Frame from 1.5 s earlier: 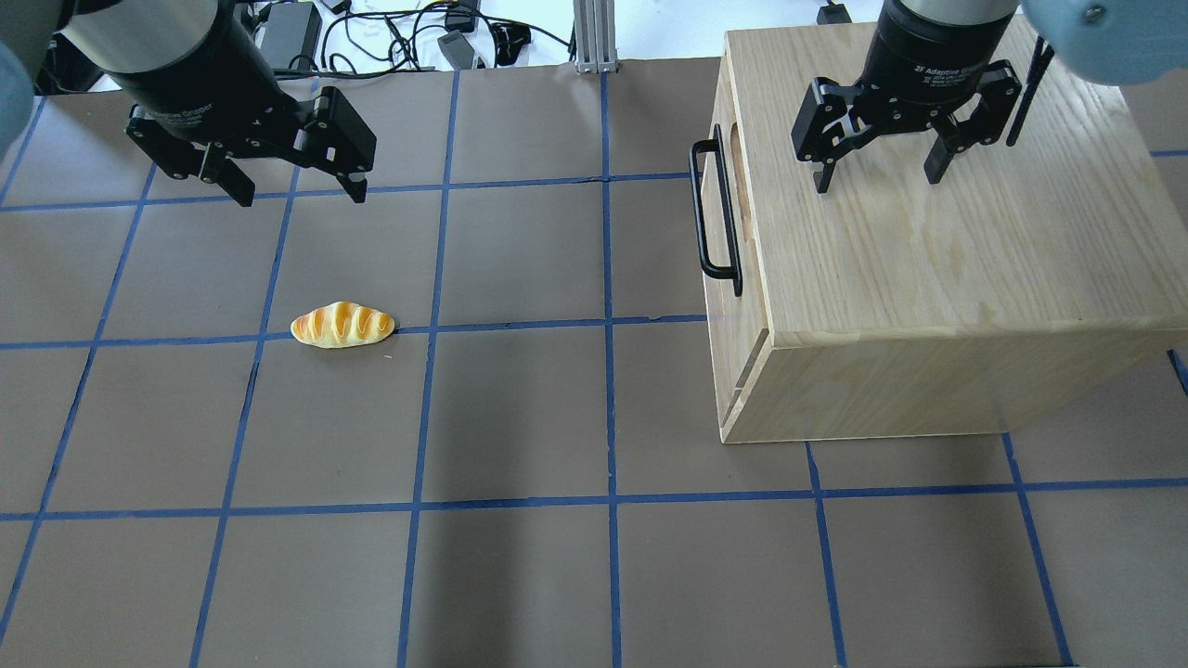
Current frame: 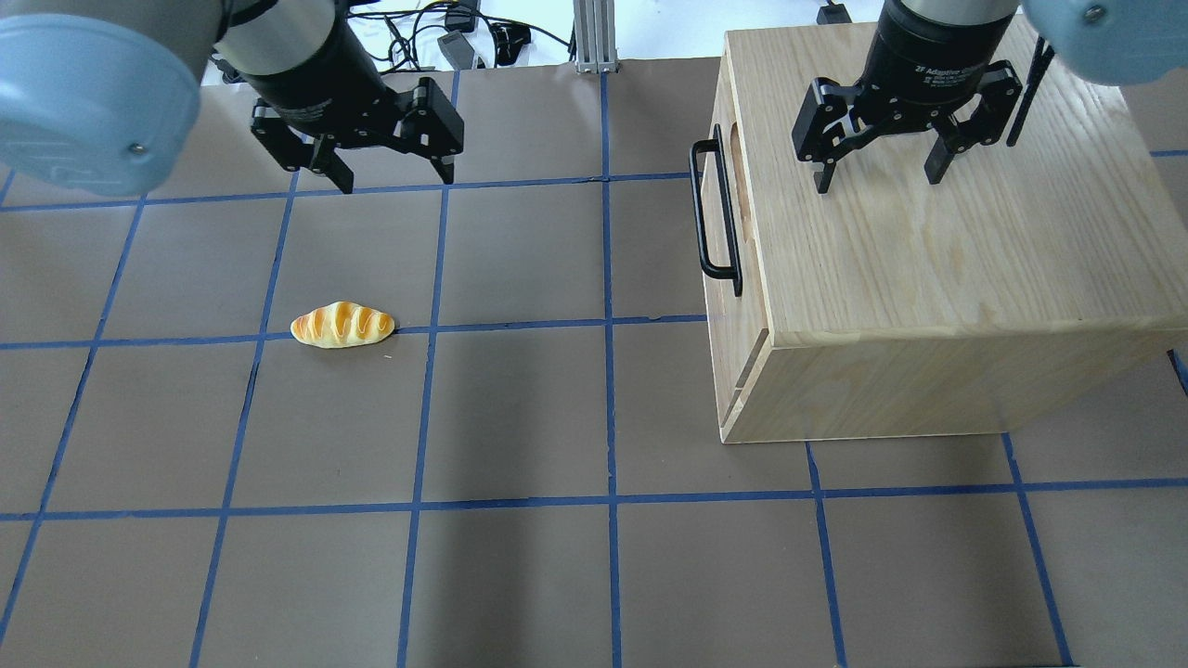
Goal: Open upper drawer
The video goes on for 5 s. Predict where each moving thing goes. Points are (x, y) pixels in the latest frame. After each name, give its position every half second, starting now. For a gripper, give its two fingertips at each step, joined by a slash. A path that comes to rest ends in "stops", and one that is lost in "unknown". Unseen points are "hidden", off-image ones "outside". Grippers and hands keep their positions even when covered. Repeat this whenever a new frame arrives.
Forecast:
wooden drawer with black handle: (880, 215) (880, 215) (880, 215) (880, 215) (880, 215) (877, 215) (869, 215) (856, 215) (827, 217) (797, 219) (769, 219)
robot's left gripper: (350, 186)/(443, 178) (480, 198)/(564, 182) (584, 215)/(660, 181) (628, 230)/(699, 187) (638, 241)/(709, 198) (629, 239)/(703, 203) (620, 237)/(695, 209) (606, 238)/(684, 218) (579, 234)/(655, 218) (550, 230)/(625, 215) (523, 236)/(598, 223)

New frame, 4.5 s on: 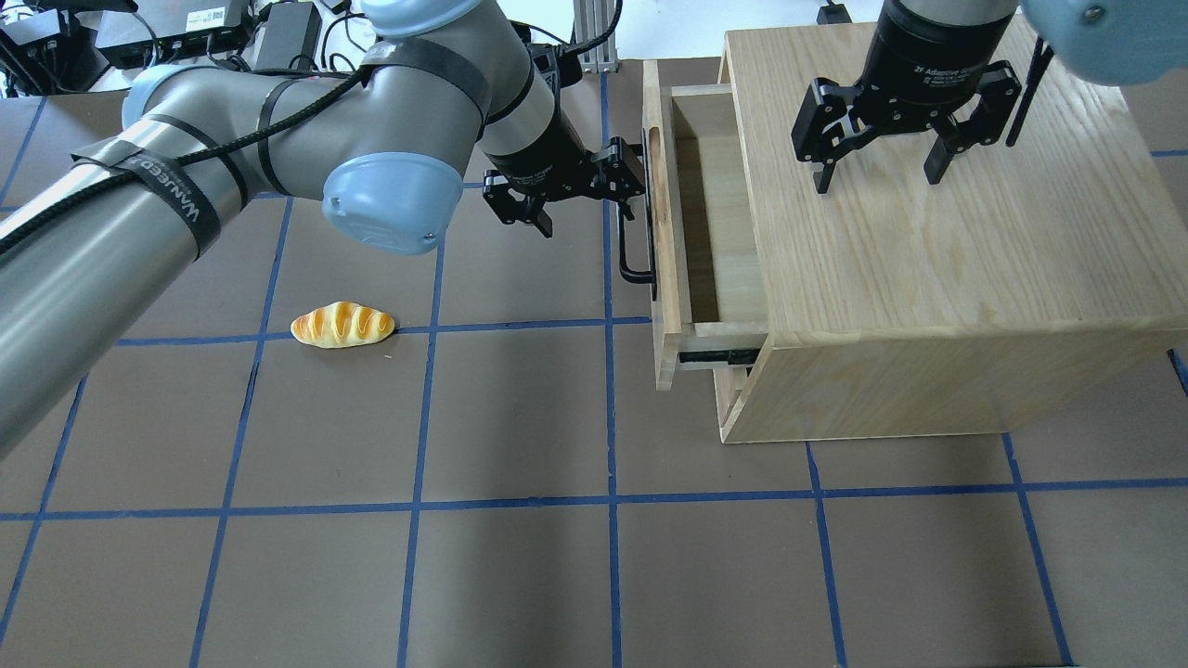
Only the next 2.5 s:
wooden drawer with black handle: (798, 219) (771, 219) (745, 221) (718, 222) stops
robot's left gripper: (552, 230)/(627, 215) (525, 236)/(599, 223) (492, 242)/(566, 233) (465, 238)/(539, 231) (408, 223)/(487, 217) (277, 198)/(374, 199)

